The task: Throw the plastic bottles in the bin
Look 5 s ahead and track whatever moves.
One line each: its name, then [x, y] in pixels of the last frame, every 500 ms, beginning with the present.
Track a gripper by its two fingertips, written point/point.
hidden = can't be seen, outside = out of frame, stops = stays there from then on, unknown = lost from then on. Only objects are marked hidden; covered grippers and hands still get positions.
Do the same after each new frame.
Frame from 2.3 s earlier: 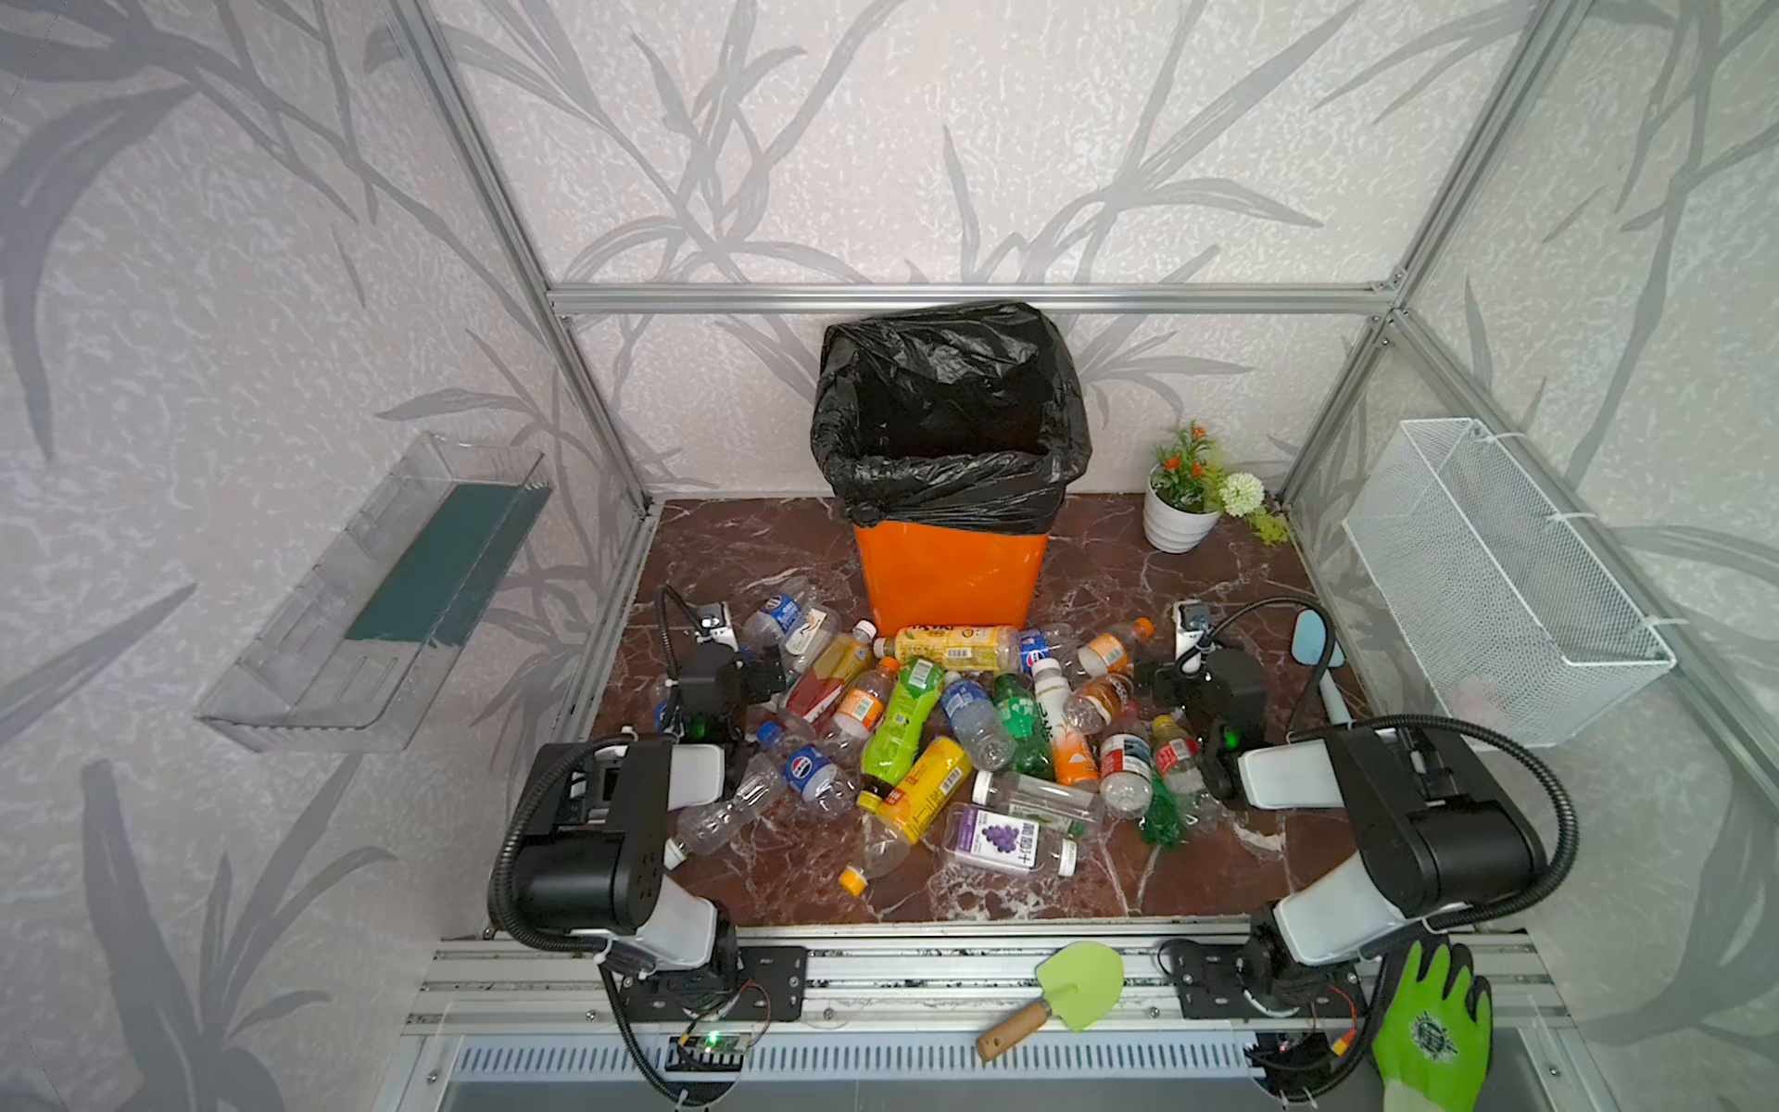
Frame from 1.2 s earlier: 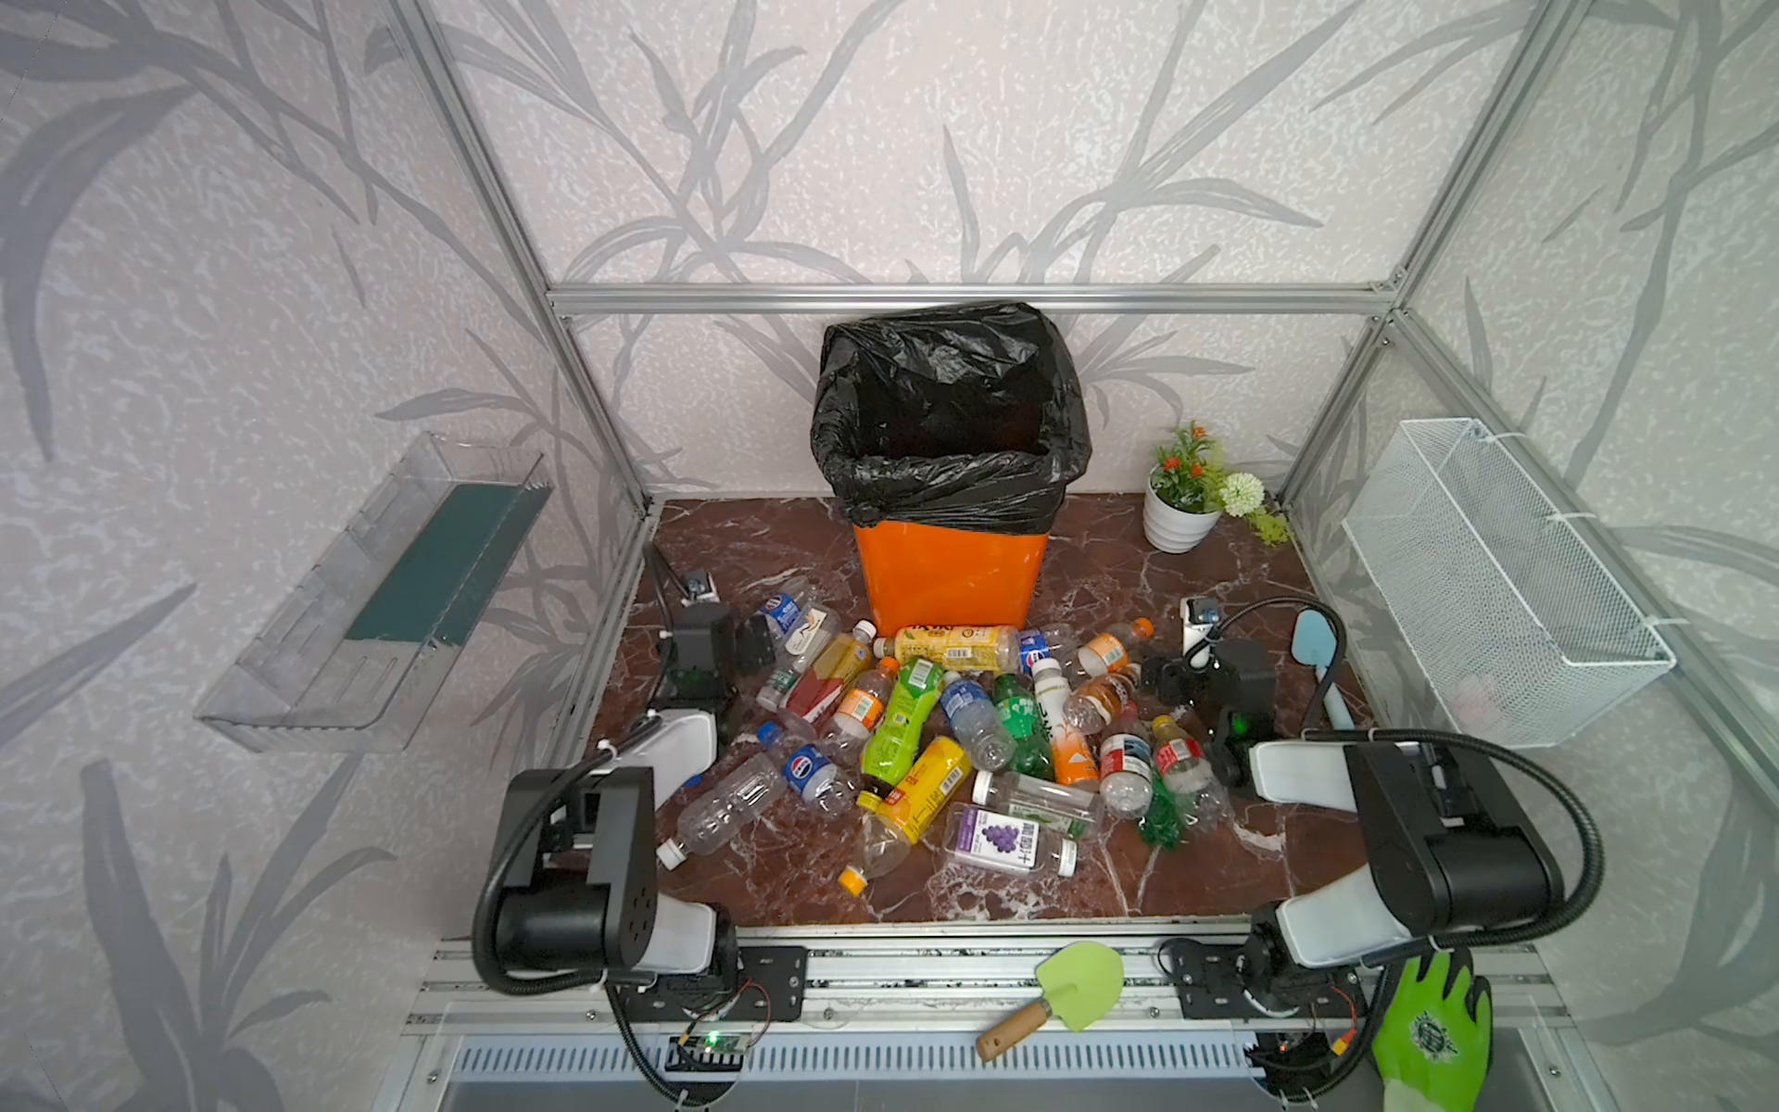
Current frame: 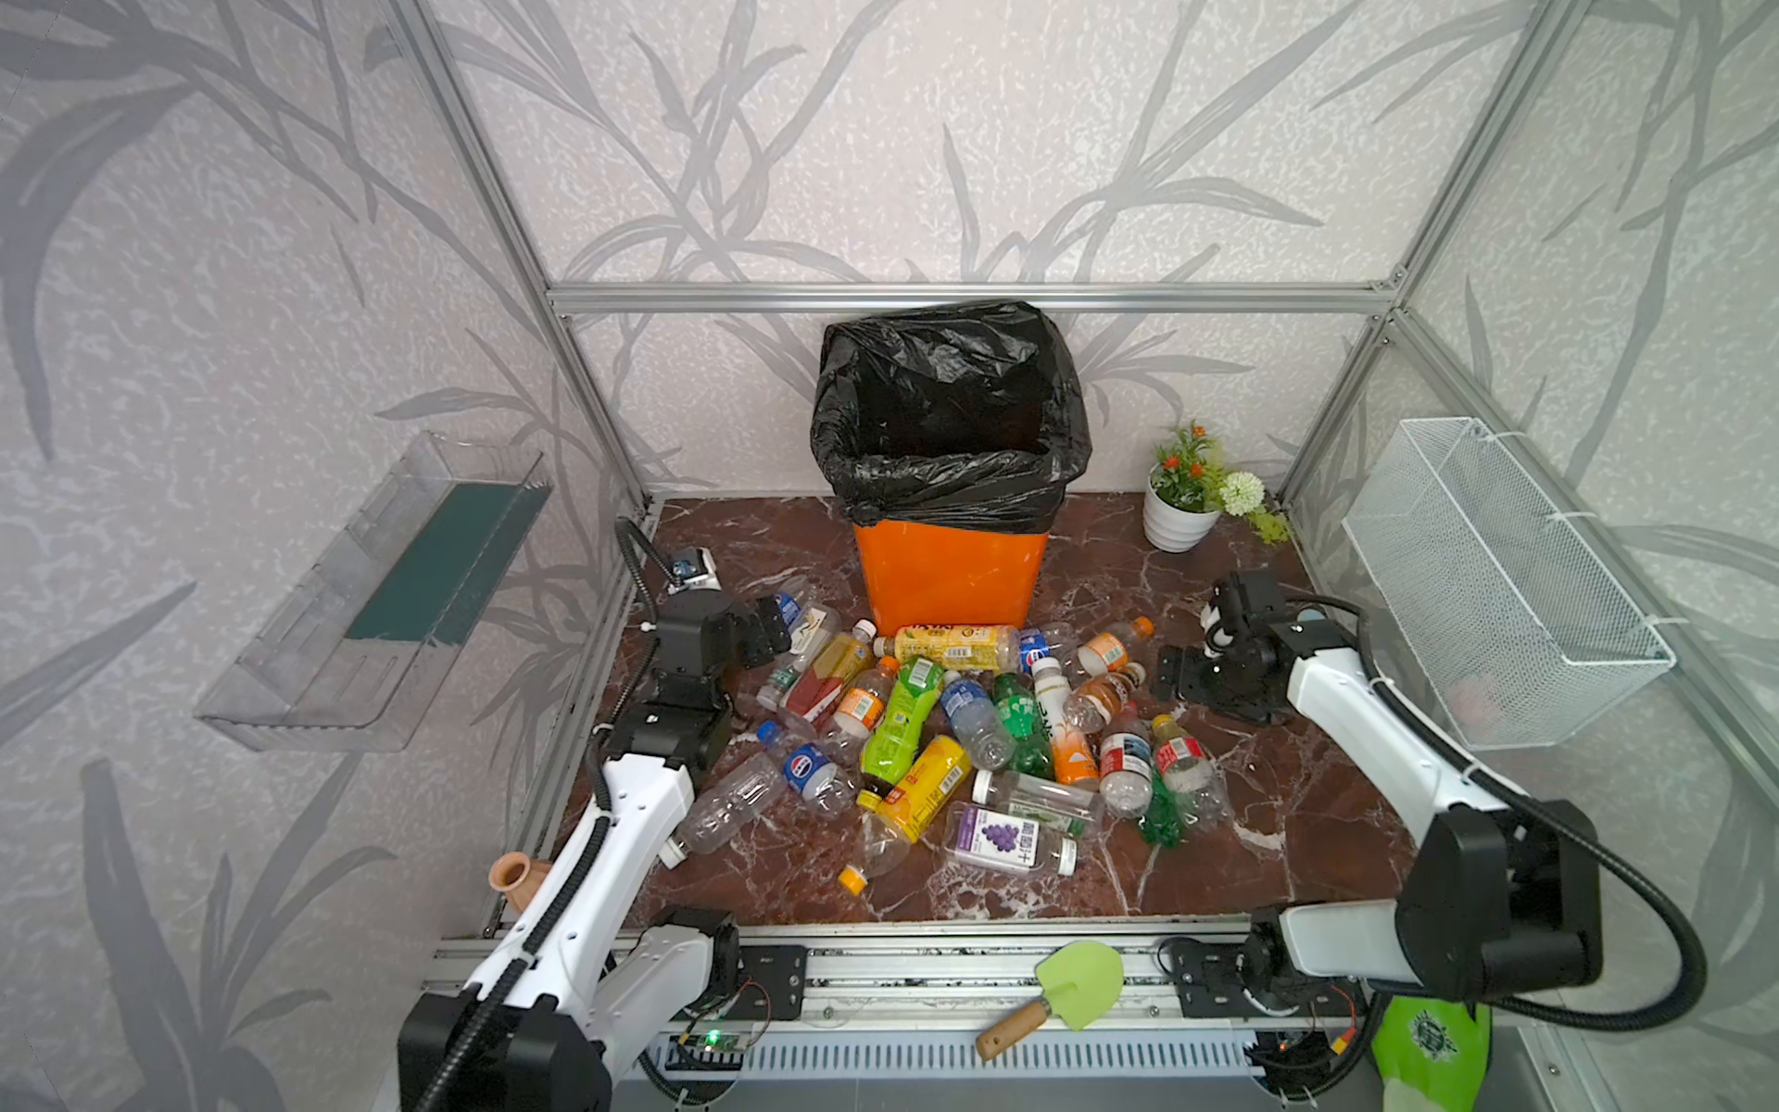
clear bottle with red label and yellow cap: [1187, 770] [1188, 771] [1189, 772] [1194, 745] [1227, 611] [1068, 440] hidden hidden hidden hidden hidden
robot's left gripper: [700, 617]/[770, 599] [713, 622]/[781, 603] [714, 627]/[783, 607] [712, 632]/[781, 612] [695, 643]/[767, 613] [686, 654]/[759, 621] [677, 674]/[751, 639] [693, 693]/[772, 666] [763, 682]/[840, 674] [769, 666]/[845, 660] [765, 664]/[842, 658]
robot's right gripper: [1151, 688]/[1219, 707] [1161, 747]/[1230, 769] [1148, 764]/[1207, 780] [1155, 756]/[1196, 767] [1210, 607]/[1251, 615] [1059, 317]/[1101, 315] [1019, 383]/[1085, 383] [1153, 541]/[1221, 550] [1143, 668]/[1204, 689] [1177, 756]/[1228, 780] [1163, 782]/[1217, 806]

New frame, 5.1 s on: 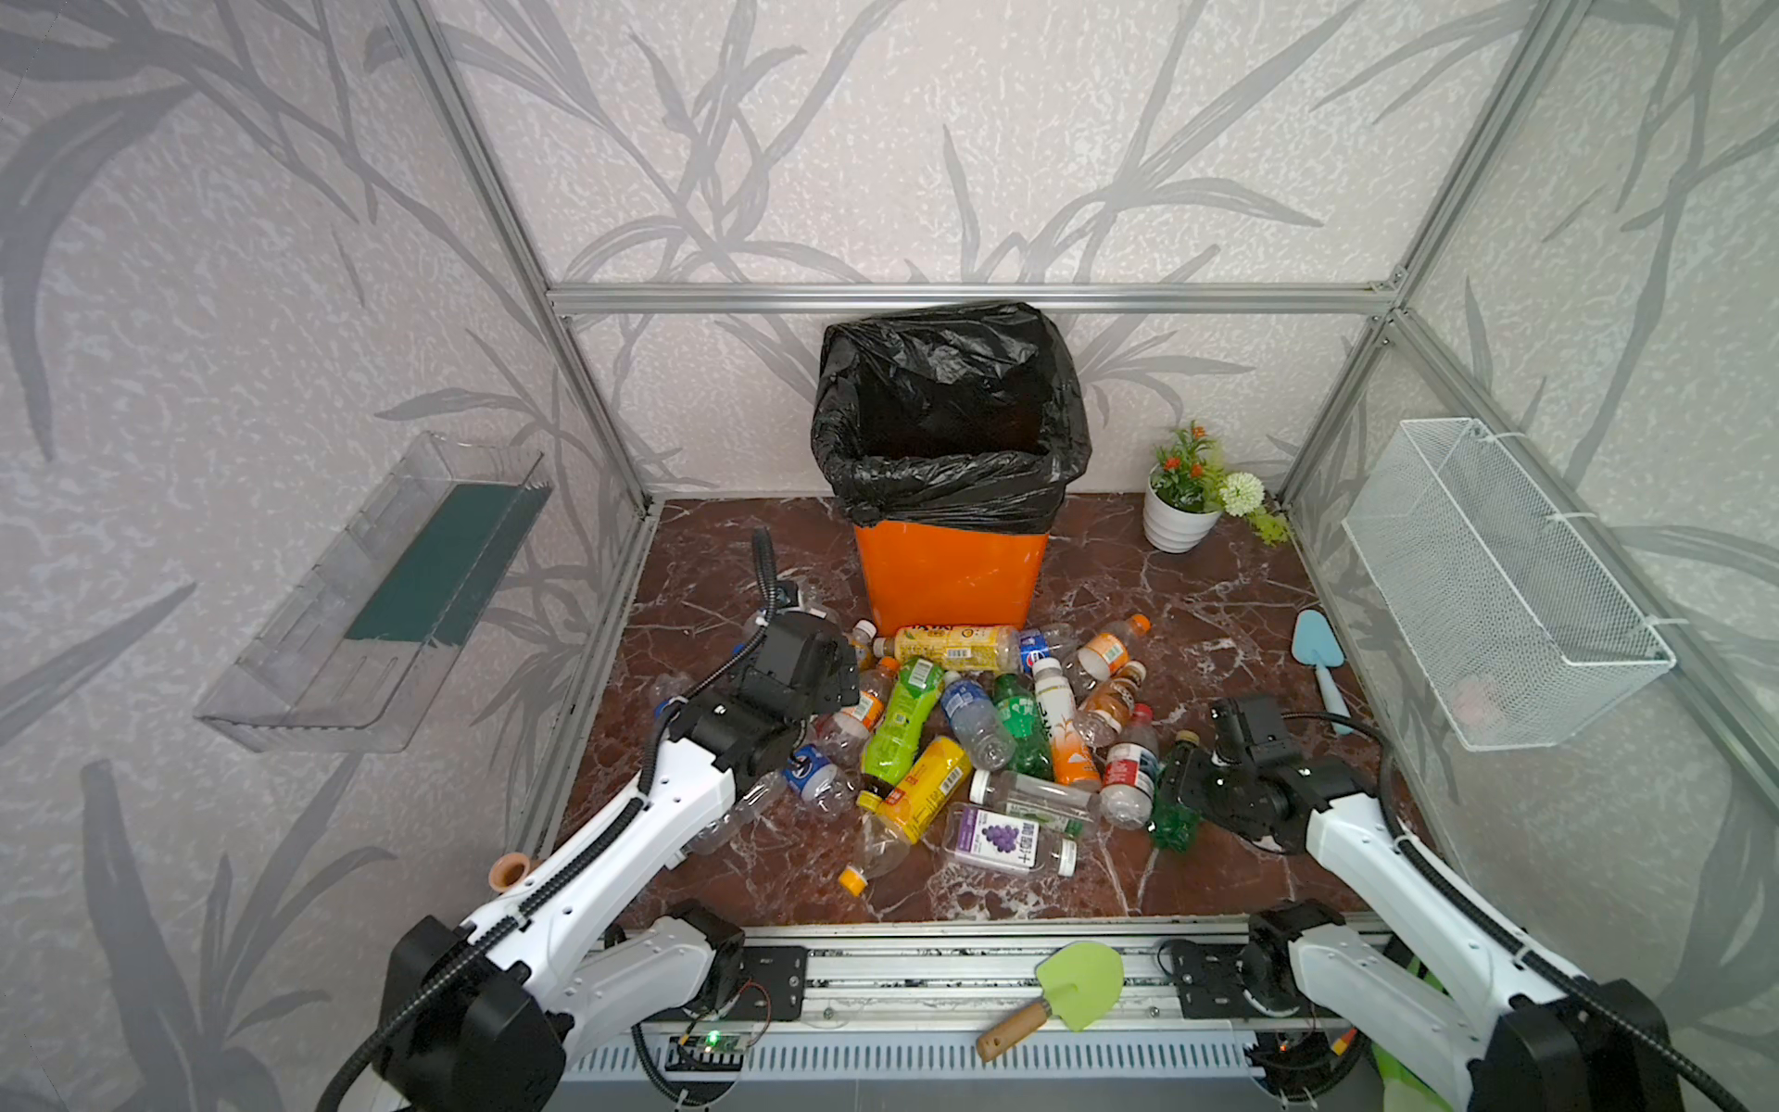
dark green bottle with yellow cap: [1176, 795] [1184, 783] [1206, 728] [1232, 520] hidden hidden hidden hidden hidden hidden hidden
robot's left gripper: [765, 664]/[841, 657] [760, 664]/[837, 657] [753, 665]/[830, 655] [740, 658]/[820, 643] [753, 662]/[831, 653] [765, 665]/[845, 666] [862, 730]/[922, 764] [894, 785]/[942, 821] [899, 798]/[939, 829] [901, 798]/[941, 830] [911, 787]/[942, 809]
robot's right gripper: [1161, 782]/[1215, 806] [1169, 784]/[1207, 802] [1206, 704]/[1232, 715] [1254, 535]/[1277, 544] [993, 299]/[1052, 304] [1062, 381]/[1135, 370] [1157, 606]/[1224, 620] [1164, 628]/[1227, 653] stops

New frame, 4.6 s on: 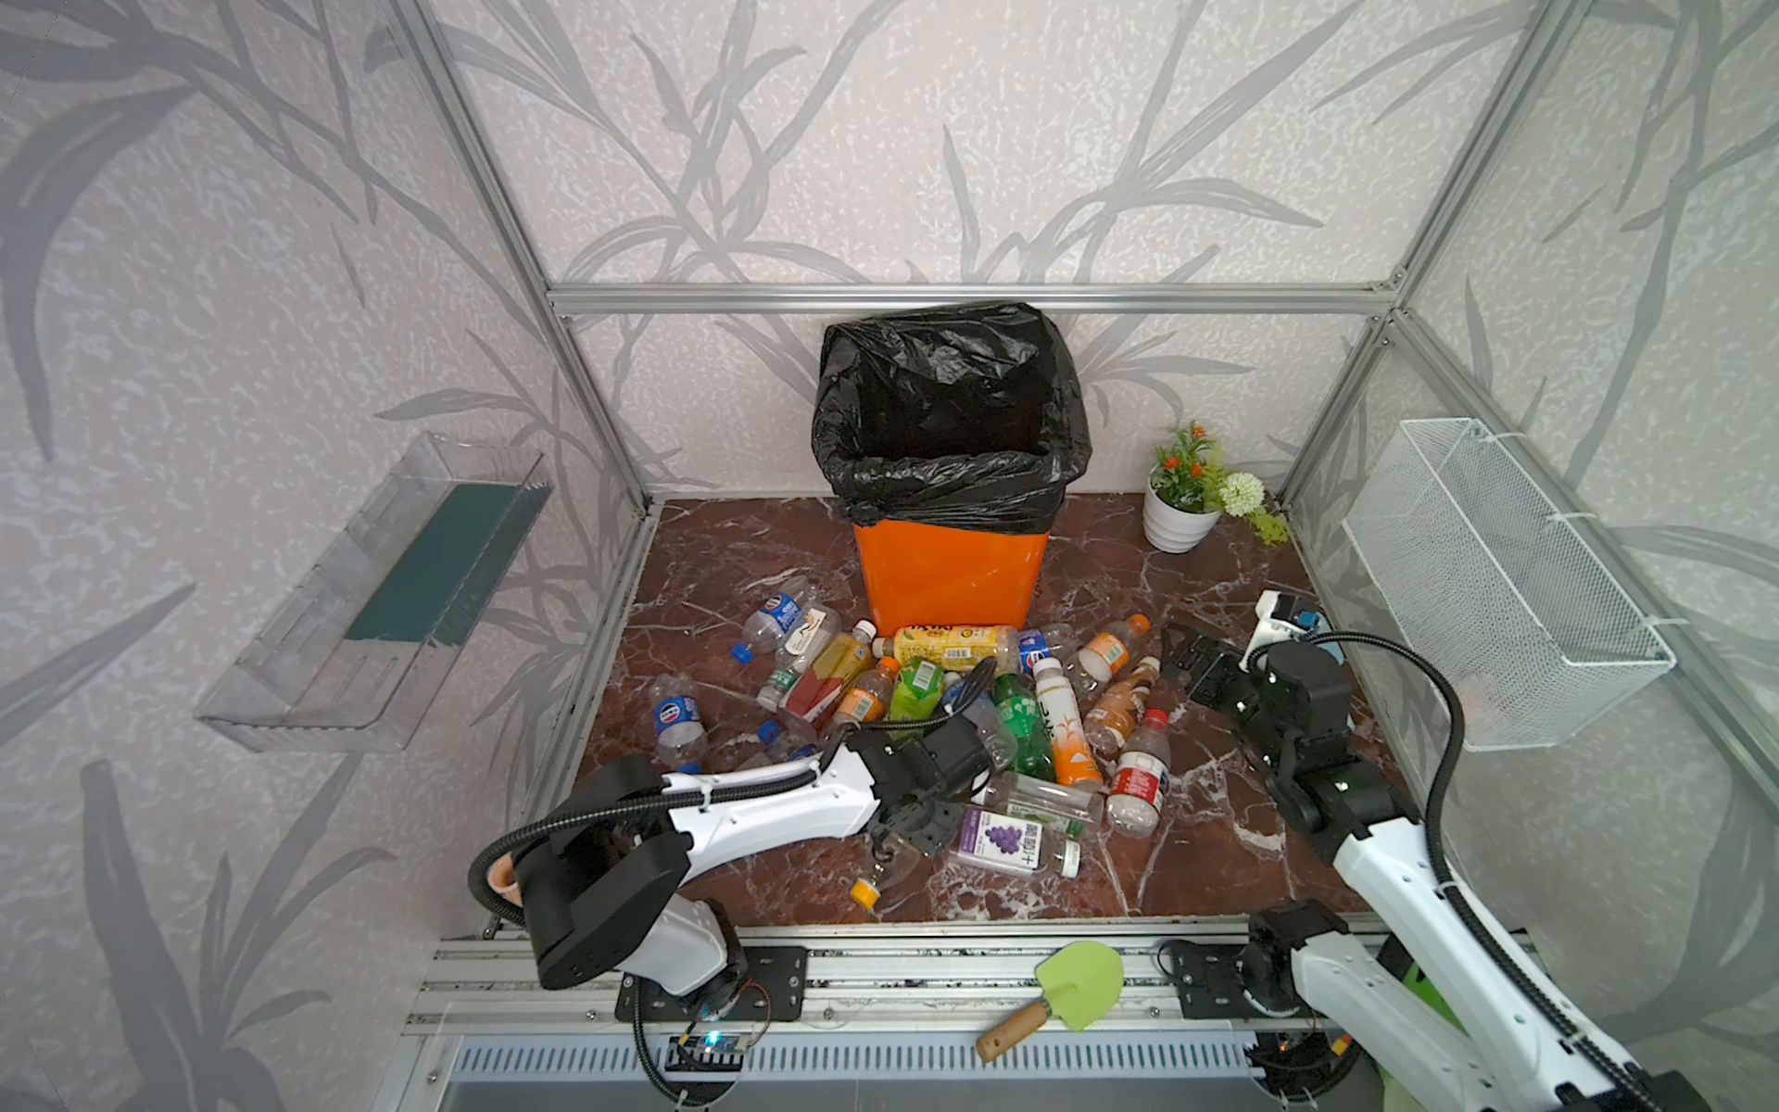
yellow label bottle with orange cap: [915, 820] [923, 798] [864, 678] [783, 435] [926, 342] hidden hidden hidden hidden hidden hidden
clear bottle with red label and red cap: [1137, 776] [1142, 778] [1142, 778] [1142, 778] [1142, 778] [1142, 778] [1142, 779] [1142, 783] [1153, 776] [1189, 729] [1298, 564]
robot's left gripper: [905, 799]/[939, 825] [914, 778]/[944, 800] [853, 664]/[889, 685] [750, 476]/[805, 502] [890, 236]/[982, 264] [836, 324]/[930, 356] [780, 570]/[861, 583] [770, 602]/[849, 603] [765, 607]/[844, 604] [767, 608]/[845, 605] [751, 634]/[829, 621]
robot's right gripper: [1167, 625]/[1226, 652] [1177, 621]/[1235, 651] [1182, 619]/[1240, 650] [1197, 614]/[1255, 646] [1196, 637]/[1256, 667] [1190, 654]/[1254, 684] [1159, 716]/[1208, 750] [1130, 756]/[1177, 786] [1128, 769]/[1174, 798] [1149, 744]/[1181, 766] [1251, 558]/[1283, 569]

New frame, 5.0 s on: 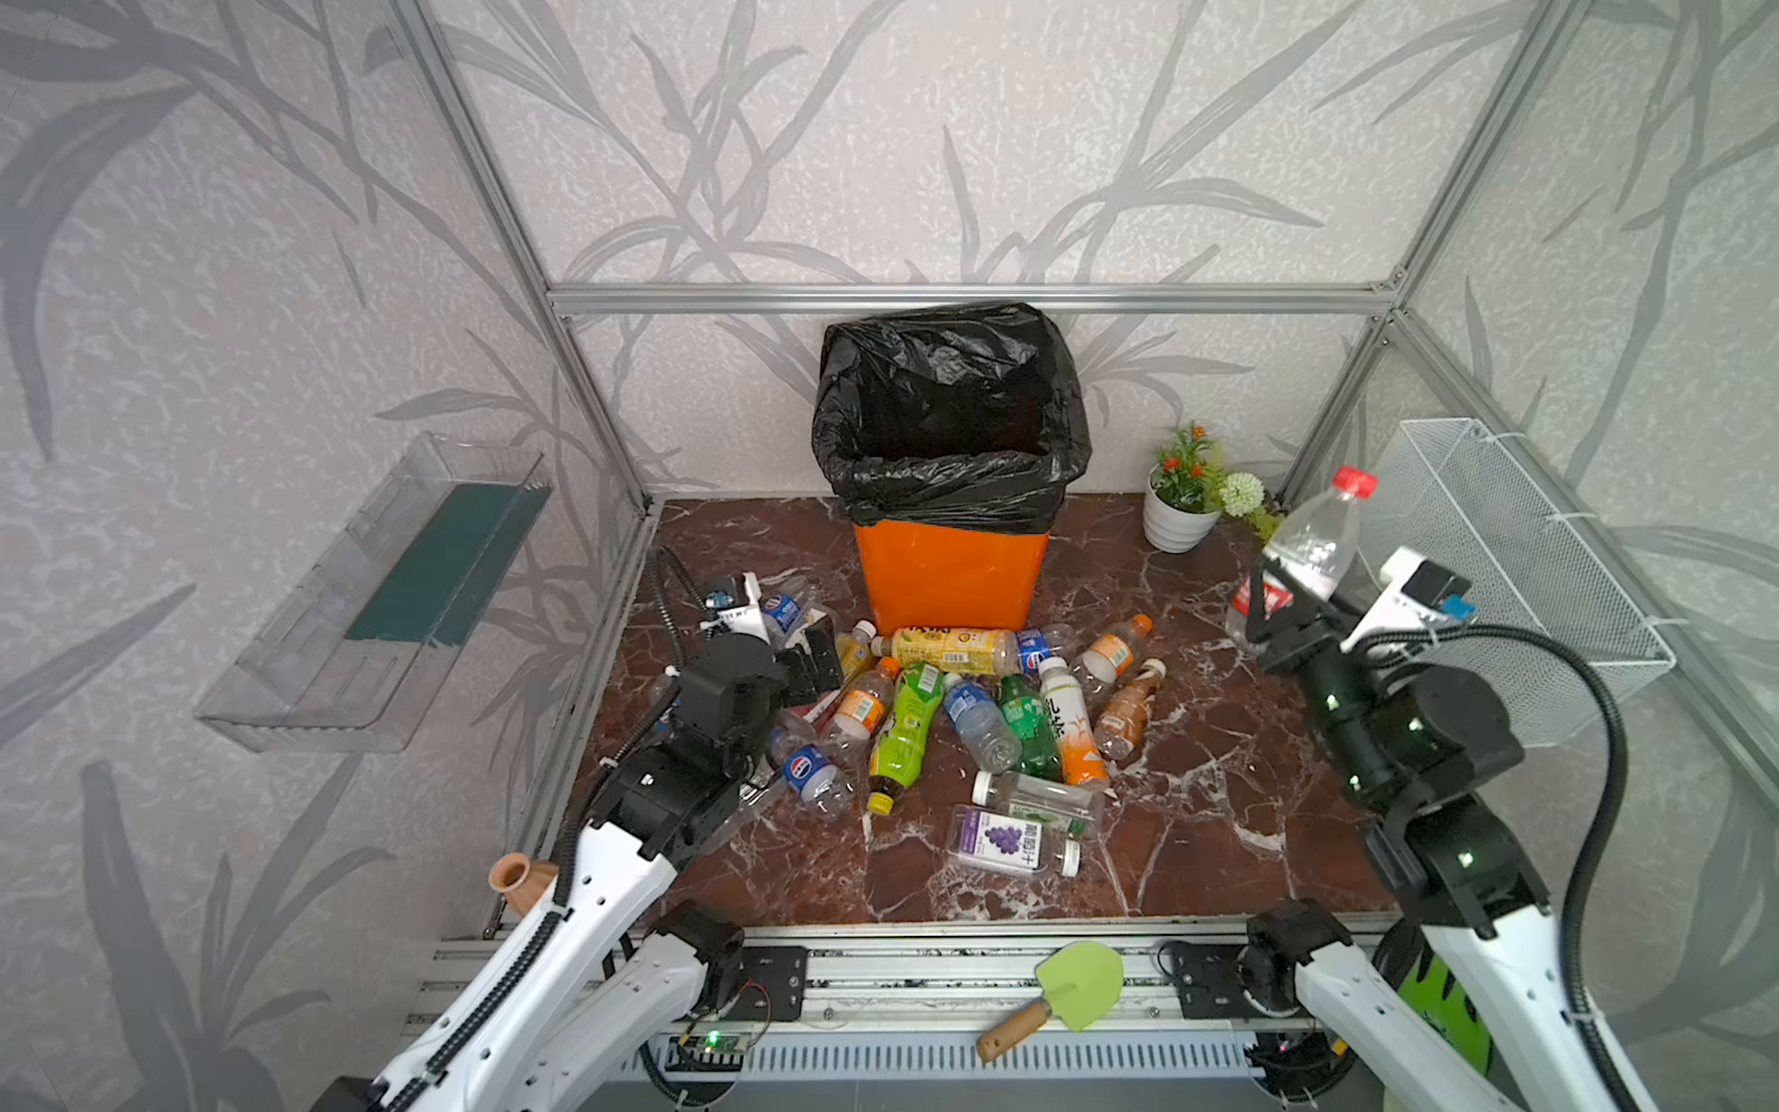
clear bottle with red label and red cap: [1298, 564] [1090, 309] hidden hidden hidden hidden hidden hidden hidden hidden hidden
grape label bottle: [1009, 842] [1009, 842] [1009, 842] [1009, 842] [1009, 842] [1009, 842] [1010, 842] [1013, 842] [1012, 848] [1007, 854] [943, 732]
robot's left gripper: [751, 634]/[829, 621] [754, 653]/[831, 638] [752, 659]/[829, 646] [760, 688]/[836, 677] [906, 716]/[964, 747] [992, 782]/[1022, 845] [1001, 816]/[1022, 877] [1002, 821]/[1021, 881] [999, 828]/[1017, 886] [1002, 836]/[1017, 886] [997, 785]/[1019, 839]
robot's right gripper: [1251, 558]/[1283, 569] [982, 343]/[1033, 340] [1094, 351]/[1171, 339] [1127, 679]/[1186, 701] [1139, 652]/[1193, 682] [1159, 652]/[1210, 686] [1164, 657]/[1215, 692] [1166, 660]/[1217, 696] stops

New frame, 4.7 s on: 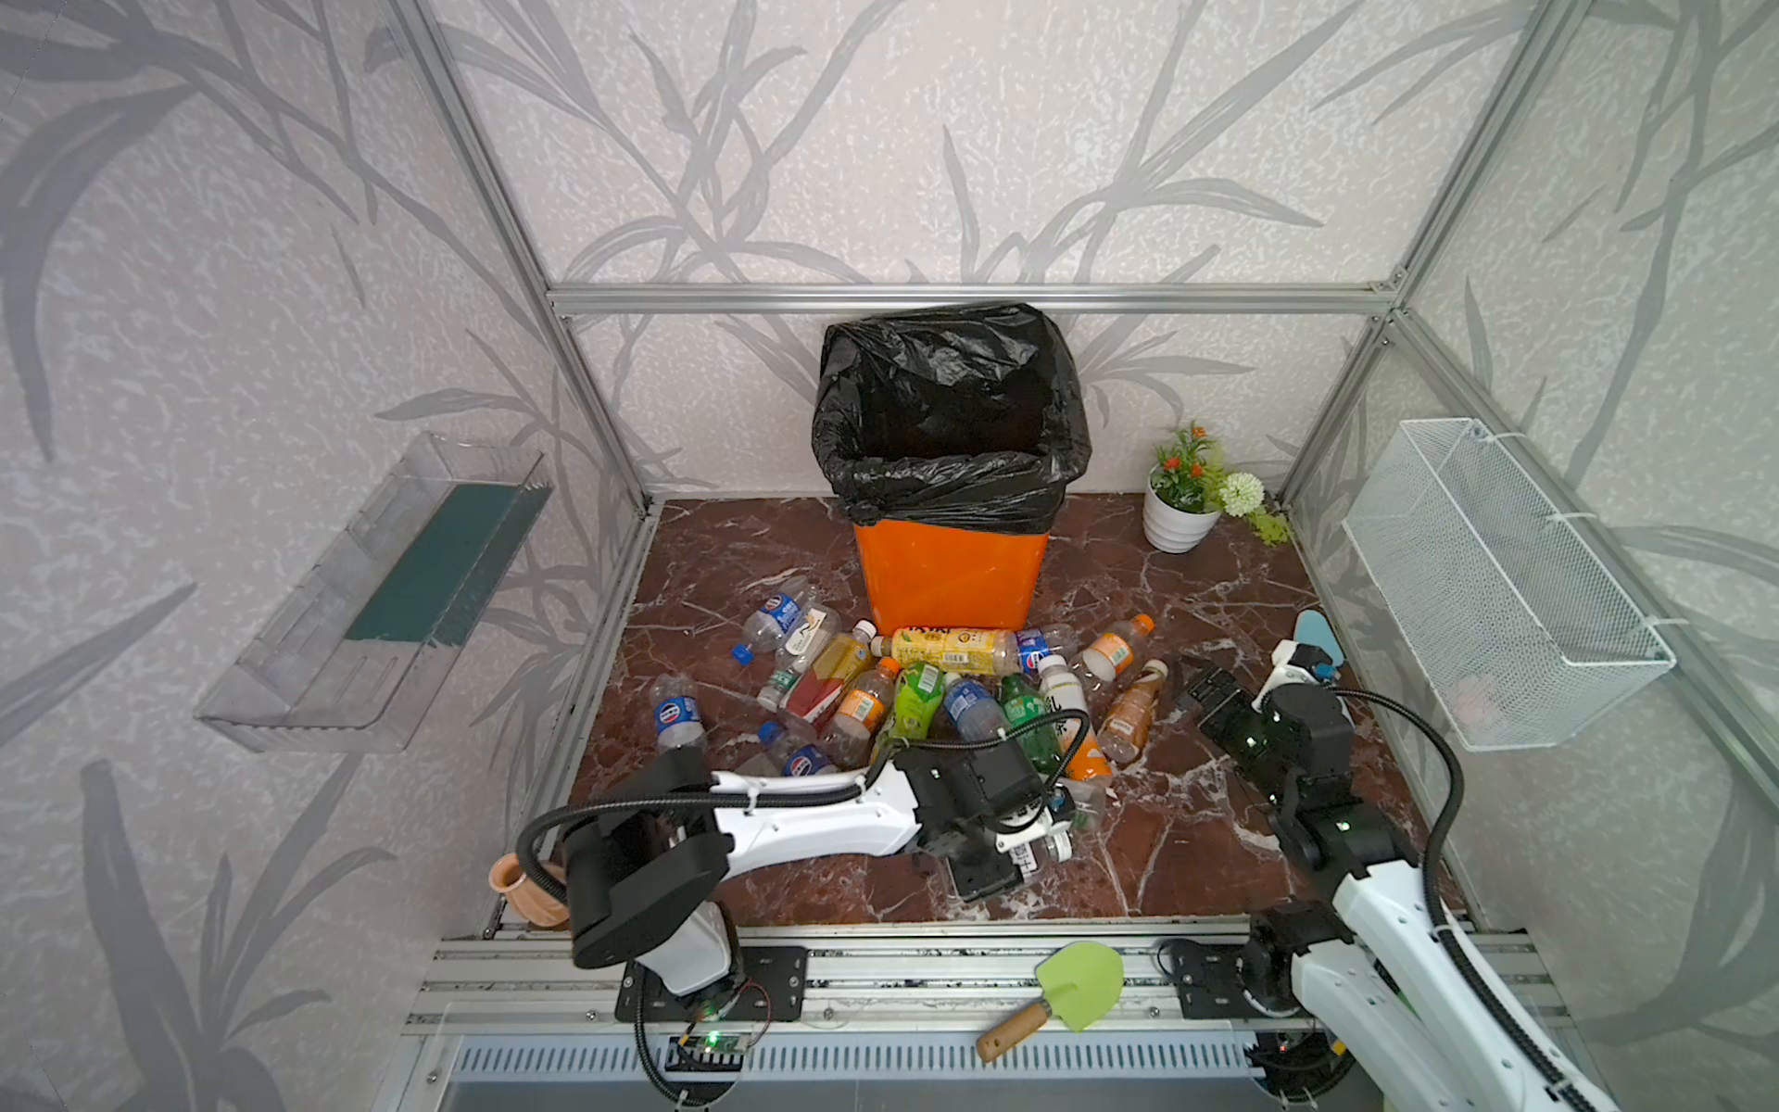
grape label bottle: [1004, 856] [903, 649] [819, 454] [965, 431] hidden hidden hidden hidden hidden hidden hidden
brown label bottle: [1129, 714] [1129, 714] [1129, 714] [1129, 714] [1129, 714] [1129, 714] [1129, 714] [1155, 678] [1192, 626] [1262, 509] hidden
robot's left gripper: [993, 841]/[1009, 891] [943, 693]/[980, 745] [796, 417]/[872, 451] [907, 330]/[988, 356] [810, 418]/[901, 448] [744, 628]/[823, 622] [742, 637]/[820, 624] [742, 639]/[820, 627] [737, 649]/[814, 633] [736, 660]/[811, 639] [736, 673]/[810, 651]
robot's right gripper: [1179, 659]/[1225, 699] [1179, 656]/[1226, 694] [1174, 644]/[1221, 678] [1179, 648]/[1232, 676] [1162, 664]/[1216, 695] [1126, 687]/[1176, 718] [1115, 699]/[1163, 725] [1113, 711]/[1150, 731] [1167, 643]/[1198, 660] [1164, 402]/[1194, 405] [976, 338]/[1043, 328]

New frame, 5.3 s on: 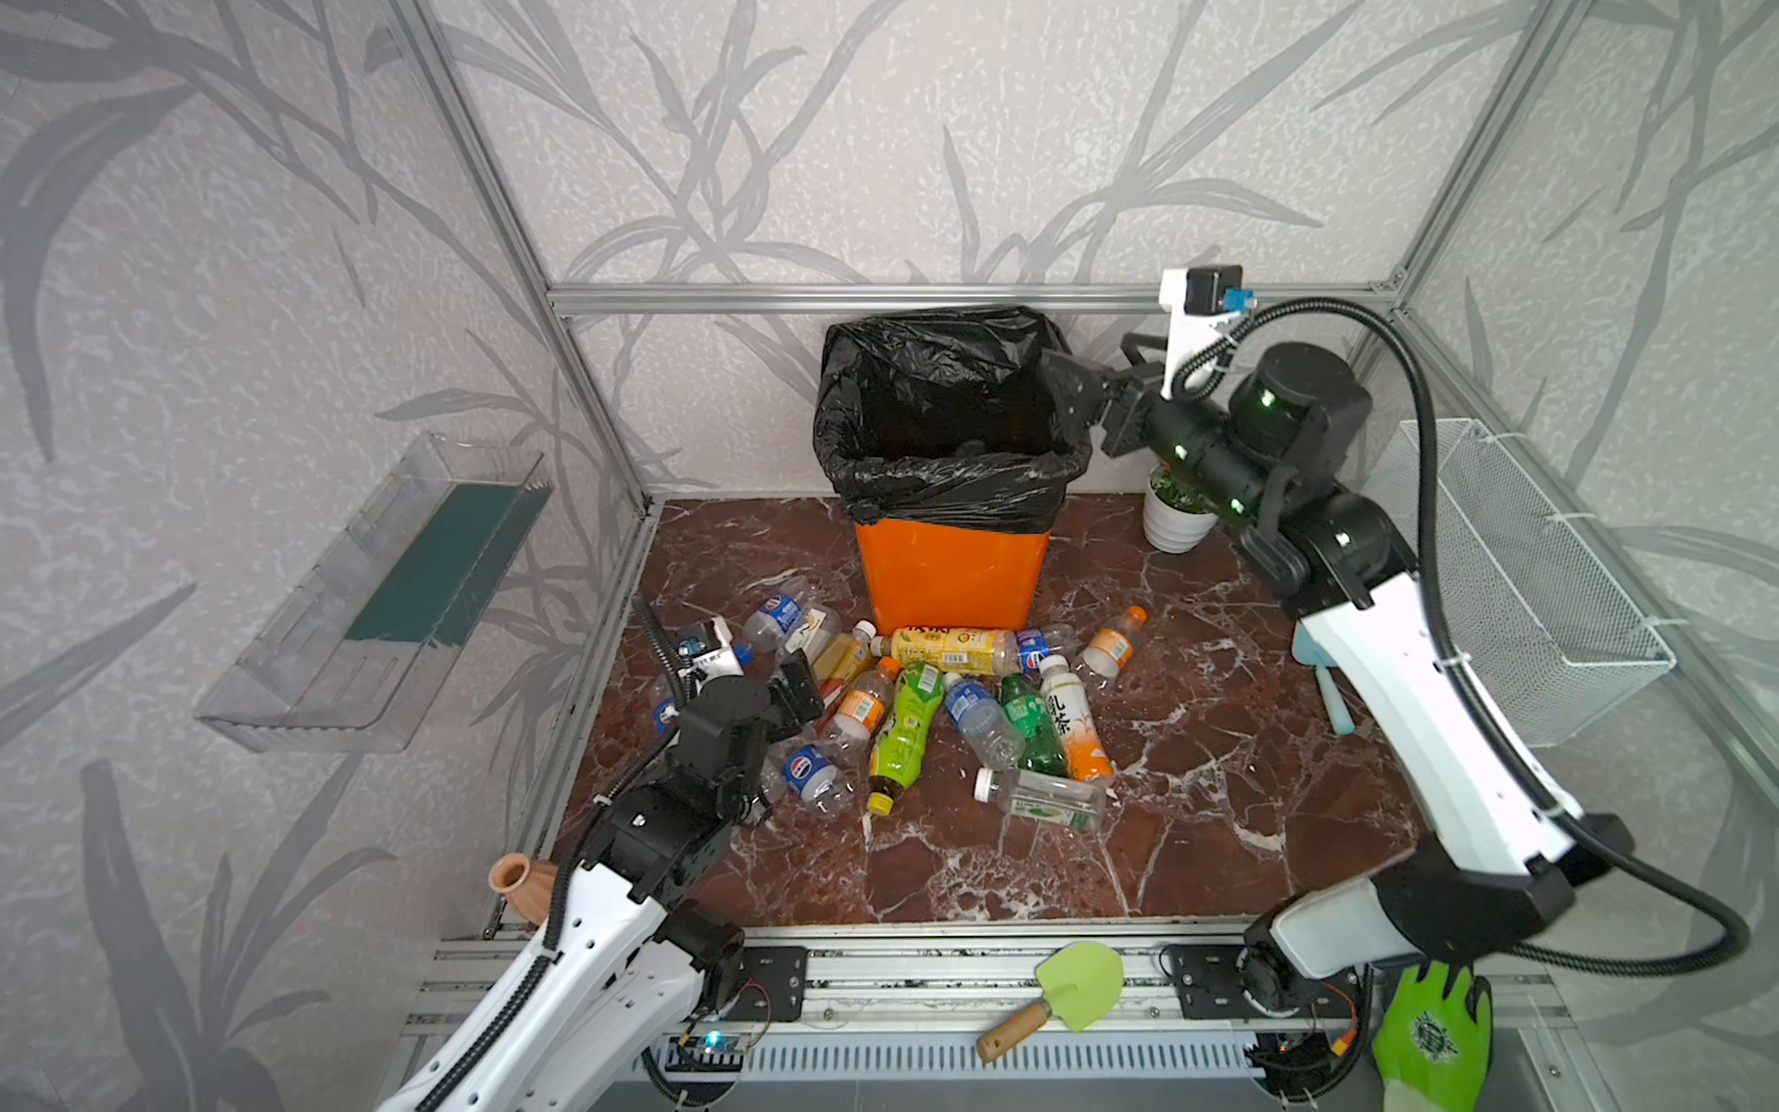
lime green label bottle: [903, 734] [903, 734] [903, 734] [903, 734] [903, 734] [908, 736] [914, 737] [881, 693] [777, 545] [901, 353] hidden
robot's left gripper: [726, 680]/[801, 654] [696, 744]/[758, 690] [695, 758]/[763, 709] [799, 710]/[866, 699] [863, 721]/[920, 729] [881, 730]/[934, 742] [895, 732]/[934, 742] [874, 689]/[913, 695] [746, 566]/[796, 575] [878, 332]/[967, 352] [810, 389]/[907, 408]
robot's right gripper: [1045, 356]/[1121, 339] [1105, 596]/[1174, 596] [1156, 625]/[1221, 646] [1147, 627]/[1208, 650] [1148, 628]/[1208, 653] [1149, 628]/[1209, 653] [1152, 631]/[1212, 657] [1157, 629]/[1216, 657] [1161, 626]/[1220, 654] [1171, 629]/[1228, 658] [1157, 639]/[1215, 665]

